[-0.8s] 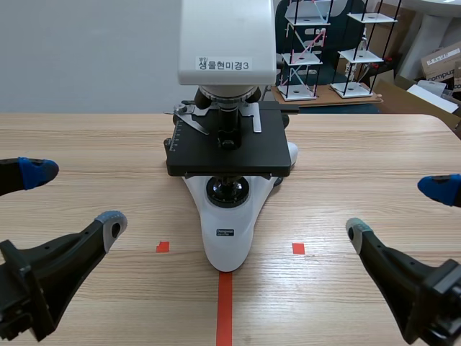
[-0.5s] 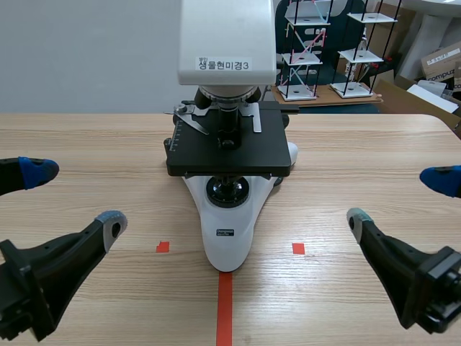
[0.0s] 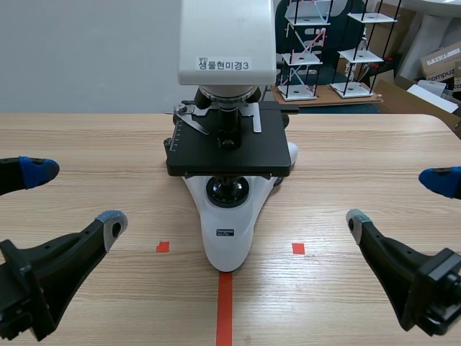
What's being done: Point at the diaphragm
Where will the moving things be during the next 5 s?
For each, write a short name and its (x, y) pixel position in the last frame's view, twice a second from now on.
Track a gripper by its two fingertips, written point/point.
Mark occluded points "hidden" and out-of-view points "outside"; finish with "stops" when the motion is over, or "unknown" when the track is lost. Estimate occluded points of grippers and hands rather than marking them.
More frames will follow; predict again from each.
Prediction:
left gripper: (57, 169)/(120, 216) (57, 169)/(120, 216) (65, 207)/(96, 229) (84, 246)/(88, 250) (138, 278)/(141, 281) (168, 239)/(171, 242) (173, 228)/(177, 231) (163, 246)/(168, 250) stops

